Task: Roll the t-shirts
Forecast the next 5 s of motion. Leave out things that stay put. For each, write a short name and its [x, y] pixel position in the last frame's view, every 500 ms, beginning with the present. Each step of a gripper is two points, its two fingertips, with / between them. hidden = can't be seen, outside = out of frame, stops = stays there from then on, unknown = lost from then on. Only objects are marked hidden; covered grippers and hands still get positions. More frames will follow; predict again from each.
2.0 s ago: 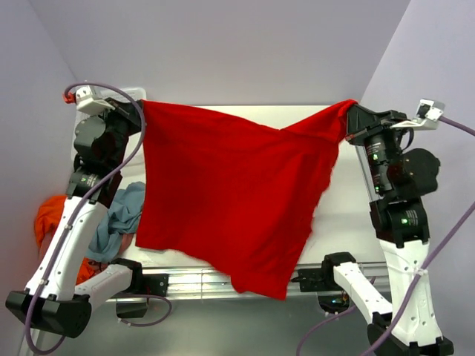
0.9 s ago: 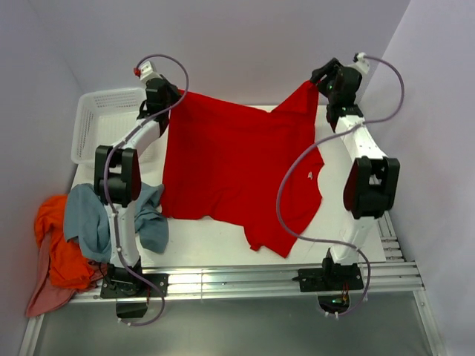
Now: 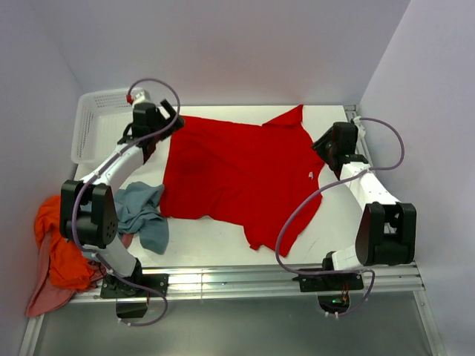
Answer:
robot's left gripper: [164, 131]/[182, 120] [174, 162]/[192, 151] [173, 167]/[191, 156] [169, 176]/[187, 165] [158, 191]/[175, 178] [132, 213]/[142, 197] [104, 216]/[109, 197] [111, 199]/[123, 177] [131, 187]/[147, 170] [183, 188]/[202, 179] [233, 218]/[253, 219]
robot's right gripper: [314, 144]/[321, 151] [313, 165]/[315, 167] [322, 158]/[322, 158] [323, 161]/[323, 161] [319, 162]/[319, 162] [320, 161]/[320, 161] [326, 161]/[326, 161] [330, 148]/[330, 148] [321, 139]/[327, 148] [290, 186]/[301, 194] [296, 208]/[306, 215]

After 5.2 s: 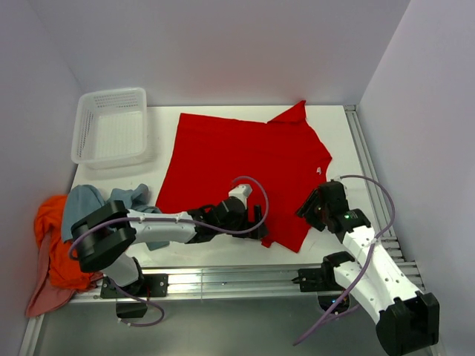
robot's left gripper: [247, 228]/[268, 231] [263, 233]/[274, 234] [273, 232]/[273, 232] [264, 210]/[264, 210] [264, 207]/[264, 207] [268, 204]/[268, 204] [269, 204]/[269, 204] [269, 204]/[269, 204] [269, 204]/[269, 204] [268, 206]/[268, 206] [266, 213]/[266, 213]
robot's right gripper: [296, 213]/[306, 220] [296, 213]/[306, 220] [296, 213]/[306, 220] [294, 213]/[304, 220] [287, 214]/[297, 219] [281, 217]/[289, 221] [277, 225]/[285, 227] [276, 231]/[285, 234] [274, 226]/[283, 229] [277, 224]/[277, 224] [275, 234]/[275, 234]

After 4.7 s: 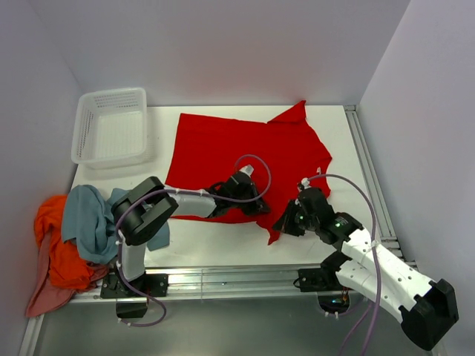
robot's left gripper: [270, 210]/[270, 210] [263, 214]/[263, 214] [265, 214]/[265, 214] [264, 217]/[264, 217] [263, 217]/[263, 217] [263, 217]/[263, 217] [262, 217]/[262, 217] [261, 218]/[261, 218] [254, 220]/[258, 220] [215, 207]/[224, 204] [172, 221]/[172, 221]
robot's right gripper: [272, 228]/[272, 228] [282, 237]/[282, 237] [283, 240]/[293, 244] [274, 245]/[289, 249] [269, 255]/[281, 255] [268, 251]/[278, 251] [267, 251]/[273, 250] [268, 249]/[268, 249] [273, 246]/[273, 246] [279, 236]/[279, 236] [279, 233]/[279, 233]

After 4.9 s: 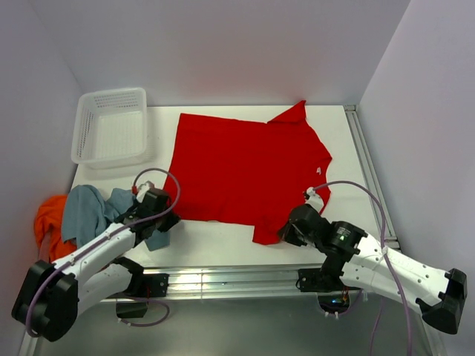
blue-grey t-shirt: [111, 220] [110, 220] [94, 221] [85, 221] [94, 218] stops
robot's left gripper: [179, 218]/[179, 218] [155, 225]/[155, 225] [118, 223]/[118, 223] [99, 222]/[100, 213] [108, 202]/[113, 186] [144, 203]/[150, 192] [149, 214]/[154, 204] [154, 218]/[158, 212] [155, 212]/[155, 212] [154, 200]/[154, 200] [154, 187]/[154, 187]
robot's right gripper: [279, 233]/[279, 233] [280, 230]/[280, 230] [280, 227]/[280, 227] [282, 225]/[282, 225] [281, 224]/[281, 224] [281, 224]/[281, 224] [282, 222]/[282, 222] [287, 221]/[287, 221] [295, 214]/[295, 214] [298, 205]/[298, 205] [299, 192]/[299, 192]

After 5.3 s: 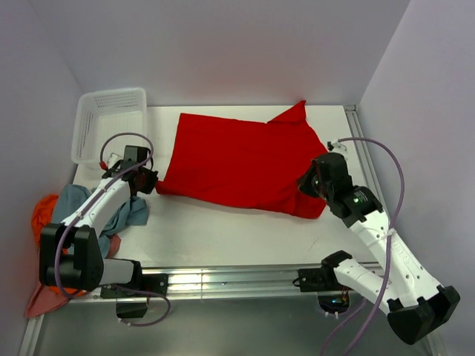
robot's left gripper: [155, 182]/[155, 182] [155, 182]/[155, 182] [152, 179]/[152, 179] [155, 175]/[155, 175] [160, 171]/[160, 171] [157, 179]/[157, 179] [158, 178]/[158, 178] [161, 167]/[161, 167] [161, 165]/[161, 165] [163, 164]/[163, 164] [165, 159]/[165, 159]
robot's right gripper: [298, 181]/[298, 181] [292, 163]/[292, 163] [297, 158]/[297, 158] [307, 156]/[307, 156] [306, 170]/[306, 170] [308, 184]/[308, 184] [311, 190]/[311, 190] [313, 175]/[313, 175] [309, 164]/[309, 164] [308, 159]/[308, 159] [311, 156]/[311, 156]

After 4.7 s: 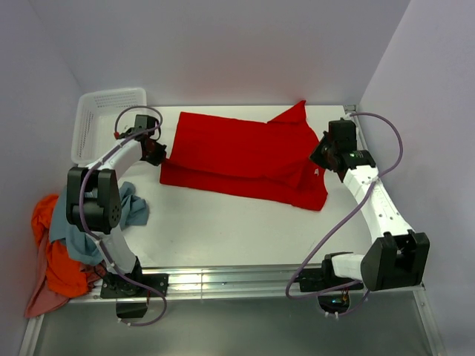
robot's left gripper: [163, 159]/[163, 159] [166, 160]/[166, 160] [167, 155]/[167, 154] [165, 155]/[169, 148] [162, 158]/[173, 145] [173, 167]/[185, 157] [172, 181]/[183, 172] [172, 182]/[180, 176] [172, 188]/[179, 183] [171, 189]/[175, 187] [168, 191]/[177, 183]
robot's right gripper: [311, 158]/[311, 158] [310, 156]/[310, 156] [309, 152]/[309, 152] [307, 146]/[307, 146] [297, 139]/[309, 149] [307, 176]/[316, 184] [306, 204]/[314, 216] [316, 206]/[316, 207] [324, 208]/[324, 208] stops

